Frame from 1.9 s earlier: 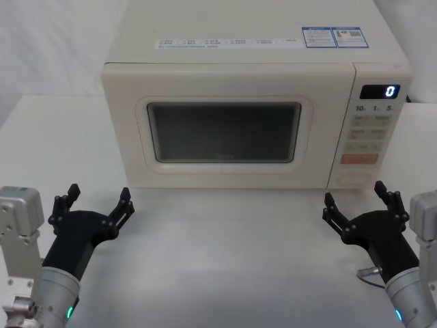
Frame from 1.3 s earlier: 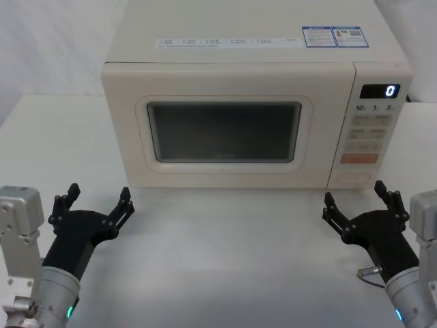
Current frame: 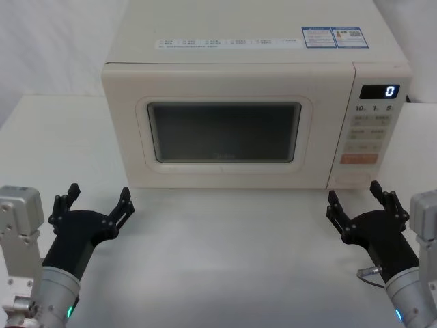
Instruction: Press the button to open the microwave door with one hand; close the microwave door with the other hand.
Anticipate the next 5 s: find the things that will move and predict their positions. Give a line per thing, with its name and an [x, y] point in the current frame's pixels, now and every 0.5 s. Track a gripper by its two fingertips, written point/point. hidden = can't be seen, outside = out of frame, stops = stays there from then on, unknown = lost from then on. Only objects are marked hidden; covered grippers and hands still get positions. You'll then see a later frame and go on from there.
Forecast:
right gripper: [332, 193]/[374, 183] [344, 192]/[365, 187] [353, 190]/[358, 189] [354, 187]/[359, 186] [352, 185]/[357, 185] [348, 185]/[352, 184] [345, 184]/[350, 183] [350, 182]/[355, 181] [356, 179]/[361, 178] [354, 177]/[358, 176] [351, 175]/[356, 175]

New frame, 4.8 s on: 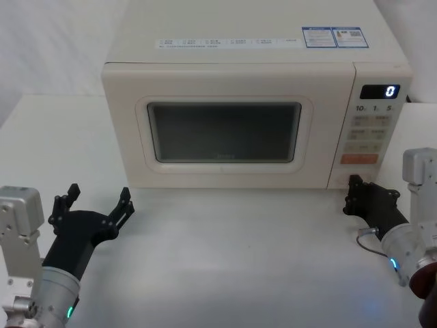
cream microwave door: [226, 127] [225, 126] [224, 125] [195, 150] [159, 182] [130, 208] stops
right gripper: [352, 176]/[356, 176] [350, 174]/[355, 173] [348, 172]/[353, 171] [350, 172]/[354, 172] [352, 173]/[357, 173] [356, 175]/[360, 174] [360, 179]/[365, 179] [371, 176]/[376, 176] [406, 160]/[411, 159] [426, 153]/[431, 152] [423, 154]/[431, 153]

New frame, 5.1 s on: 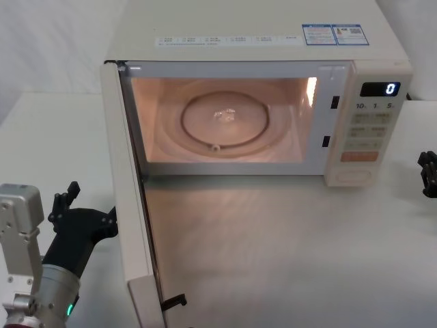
left gripper: [75, 184]/[126, 187] [75, 184]/[126, 187] [75, 184]/[126, 188] [75, 186]/[126, 190] [79, 186]/[122, 189] [85, 187]/[114, 189] [96, 189]/[103, 189] [96, 188]/[102, 189] [96, 187]/[102, 188] [96, 187]/[101, 187] [51, 184]/[56, 185]
right gripper: [423, 154]/[431, 153] [413, 154]/[435, 151] [406, 155]/[436, 149] stops

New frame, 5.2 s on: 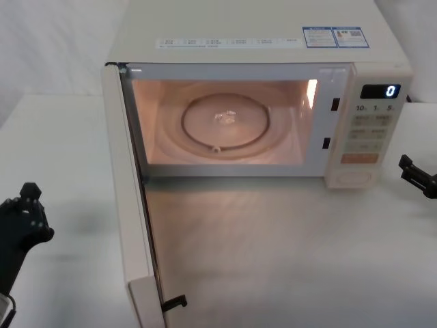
cream microwave door: [132, 208] [132, 208] [194, 191] [226, 156] [228, 146] [228, 142] [228, 138] [227, 133] [227, 131] stops
left gripper: [28, 184]/[33, 184] [91, 164]/[97, 168] [177, 157]/[182, 161] [252, 133]/[257, 138] [277, 117]/[282, 121] [296, 111]/[300, 115] [328, 102]/[332, 106] [339, 88]/[343, 92] [333, 83]/[337, 87] [333, 84]/[337, 88] [330, 82]/[334, 86]

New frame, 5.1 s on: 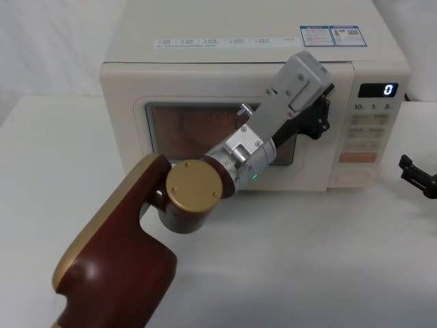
left gripper: [329, 82]/[333, 86] [326, 79]/[330, 83] [317, 98]/[322, 103] [275, 117]/[280, 121] [184, 136]/[189, 138] [94, 149]/[100, 150] [40, 162]/[46, 163] [41, 175]/[46, 175] [68, 179]/[73, 180] [76, 180]/[81, 181] [75, 180]/[81, 181]

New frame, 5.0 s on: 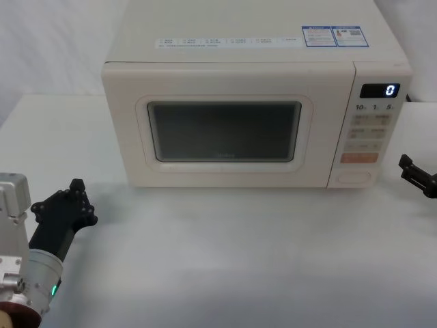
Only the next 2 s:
left gripper: [75, 180]/[81, 181] [73, 179]/[84, 180] [66, 179]/[92, 180] [59, 178]/[99, 181] [55, 178]/[104, 181]

